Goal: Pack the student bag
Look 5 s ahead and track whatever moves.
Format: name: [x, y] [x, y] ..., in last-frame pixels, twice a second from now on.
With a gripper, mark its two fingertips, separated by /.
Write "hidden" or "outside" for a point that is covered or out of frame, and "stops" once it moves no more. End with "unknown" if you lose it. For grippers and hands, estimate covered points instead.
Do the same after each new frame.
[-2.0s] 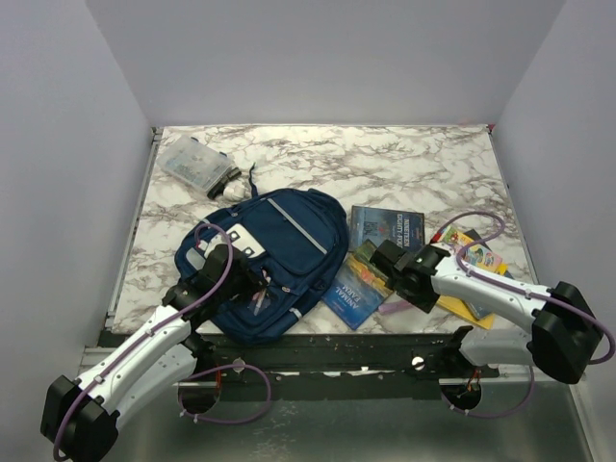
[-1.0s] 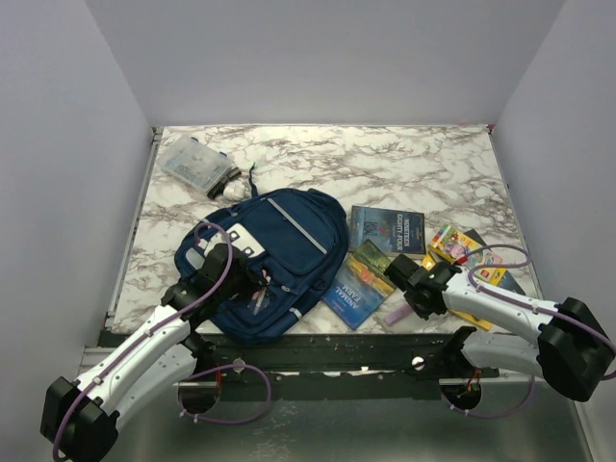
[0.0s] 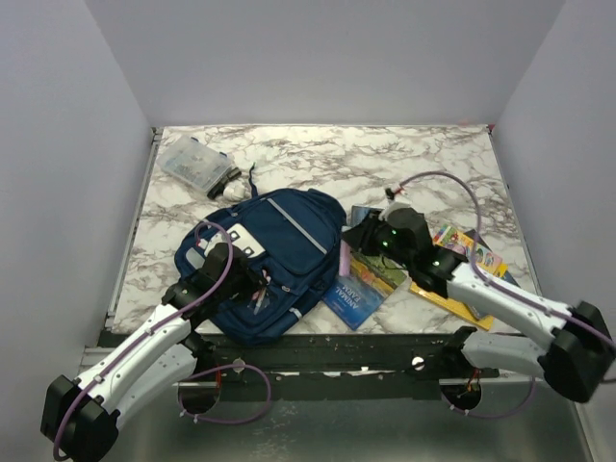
pink highlighter: [345, 255] [288, 252] [270, 267] [275, 262] [275, 274] [275, 274] [276, 275] [269, 297] [266, 303] stops
robot's left gripper: [266, 280]/[266, 280] [266, 280]/[266, 280] [266, 281]/[266, 281] [266, 280]/[266, 280] [267, 280]/[267, 280] [268, 280]/[268, 280] [268, 280]/[268, 280] [270, 283]/[270, 283] [271, 283]/[271, 283] [265, 279]/[288, 270] [291, 267]/[316, 275]
robot's right gripper: [344, 234]/[348, 234] [276, 234]/[280, 233] [265, 246]/[269, 245] [272, 247]/[277, 247] [277, 279]/[289, 279] [284, 247]/[296, 246] [270, 253]/[273, 252] [275, 281]/[275, 281] [274, 278]/[282, 277] [302, 282]/[317, 280] [321, 289]/[335, 299]

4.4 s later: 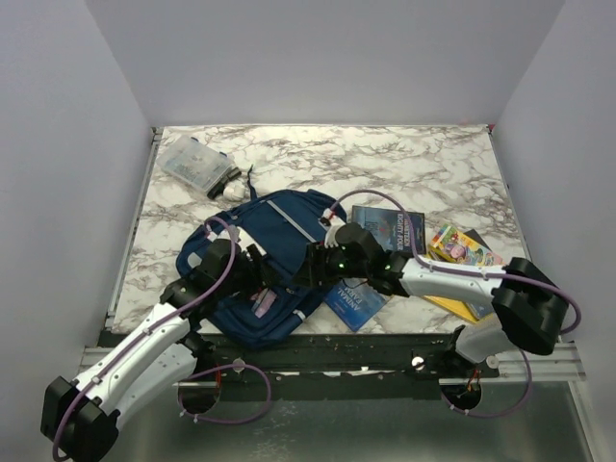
robot's left gripper: [265, 284]/[282, 275] [288, 264]/[314, 268] [293, 286]/[312, 304] [294, 288]/[304, 301] [299, 289]/[300, 290] [300, 290]/[302, 292] [301, 290]/[302, 291] [295, 284]/[296, 284] [292, 281]/[292, 281] [270, 266]/[270, 266] [274, 266]/[274, 266]
robot's right gripper: [292, 280]/[307, 277] [323, 287]/[339, 296] [312, 288]/[322, 297] [316, 292]/[322, 298] [312, 294]/[319, 300] [310, 294]/[316, 300] [311, 297]/[311, 298] [308, 299]/[308, 299] [308, 300]/[308, 300] [307, 299]/[307, 300] [296, 277]/[308, 281]

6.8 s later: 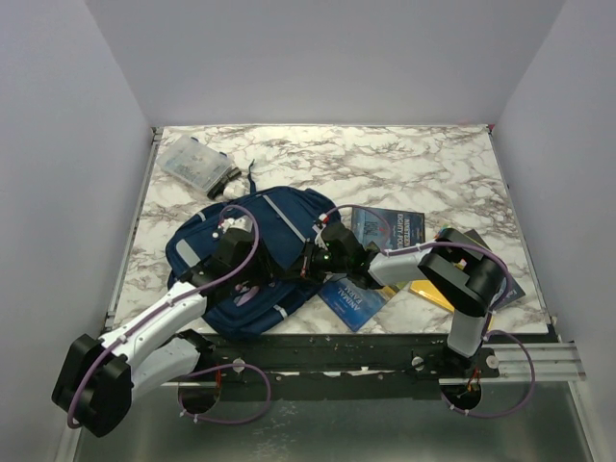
robot's left gripper: [270, 272]/[281, 269] [273, 273]/[279, 272] [269, 278]/[277, 276] [272, 280]/[275, 280] [271, 279]/[272, 279] [269, 275]/[270, 275] [256, 272]/[258, 271] [255, 257]/[255, 257] [262, 273]/[270, 269] [266, 290]/[267, 290] [267, 292]/[267, 292]

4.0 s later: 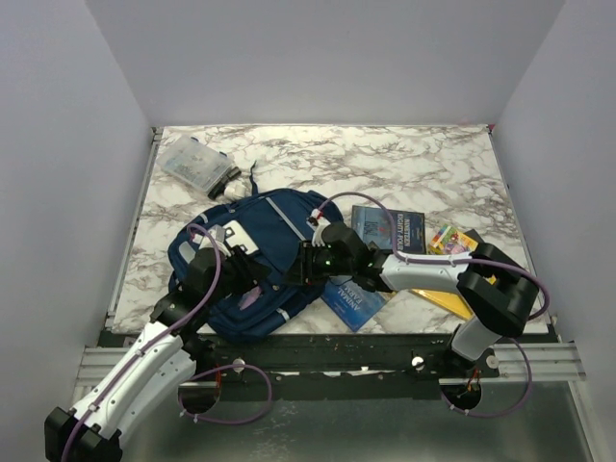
robot's left gripper: [262, 274]/[270, 269] [266, 290]/[267, 290] [267, 292]/[267, 292] [261, 283]/[281, 276] [277, 284]/[297, 290] [278, 282]/[290, 289] [283, 282]/[288, 285] [283, 282]/[289, 285] [286, 283]/[286, 283] [283, 278]/[283, 278] [272, 276]/[272, 276]
robot's right gripper: [282, 280]/[288, 280] [277, 282]/[285, 286] [270, 277]/[279, 281] [288, 274]/[304, 276] [308, 287]/[318, 290] [305, 288]/[314, 291] [300, 296]/[308, 299] [294, 293]/[304, 298] [294, 295]/[303, 300] [295, 296]/[306, 302] [293, 297]/[298, 300]

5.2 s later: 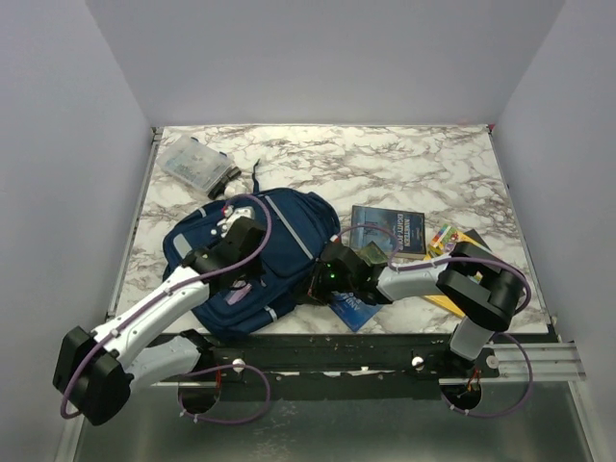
pink highlighter: [239, 294] [243, 293] [246, 295] [247, 295] [248, 295] [248, 295] [248, 295] [248, 295] [246, 287] [248, 283] [251, 286]
robot's left gripper: [259, 267]/[259, 267] [247, 245]/[247, 245] [270, 265]/[294, 269] [268, 270]/[291, 286] [277, 274]/[296, 294] [280, 280]/[290, 292] [284, 286]/[287, 289] [286, 278]/[286, 278] [262, 262]/[262, 262] [256, 247]/[256, 247] [263, 253]/[263, 253]
robot's right gripper: [294, 297]/[294, 297] [299, 297]/[299, 297] [294, 296]/[304, 300] [293, 302]/[306, 312] [295, 302]/[295, 302] [296, 302]/[296, 302] [296, 302]/[296, 302] [296, 302]/[296, 302] [296, 300]/[296, 300] [301, 300]/[301, 300] [293, 269]/[308, 276]

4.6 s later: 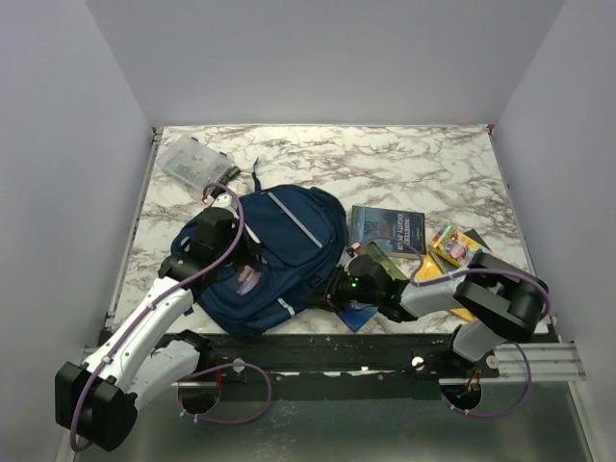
pink highlighter: [249, 283] [251, 287] [251, 287] [253, 288] [255, 295] [248, 295] [247, 294] [238, 292] [211, 287] [193, 286] [193, 286]
navy blue backpack: [261, 257] [259, 257] [259, 257] [260, 259] [262, 264] [257, 263] [256, 263] [252, 261] [247, 265] [239, 271] [241, 271]
Animal Farm book: [363, 285] [363, 285] [363, 285] [363, 285] [365, 286] [365, 286] [365, 286] [364, 287] [365, 296] [367, 300] [368, 300]
robot's left gripper: [259, 246]/[259, 246] [263, 254]/[263, 254] [264, 255]/[264, 255] [264, 256]/[264, 256] [244, 251]/[244, 251] [235, 248]/[245, 241] [260, 256]/[280, 248] [266, 264]/[289, 256] [250, 253]/[277, 249] [261, 250]/[287, 248] [287, 245]/[311, 249]
robot's right gripper: [303, 299]/[305, 302] [284, 265]/[299, 271] [277, 265]/[288, 269] [282, 273]/[282, 273] [287, 279]/[287, 279] [284, 269]/[294, 268] [316, 228]/[333, 228] [313, 238]/[319, 239] [301, 274]/[301, 274] [289, 287]/[297, 289] [330, 261]/[341, 263]

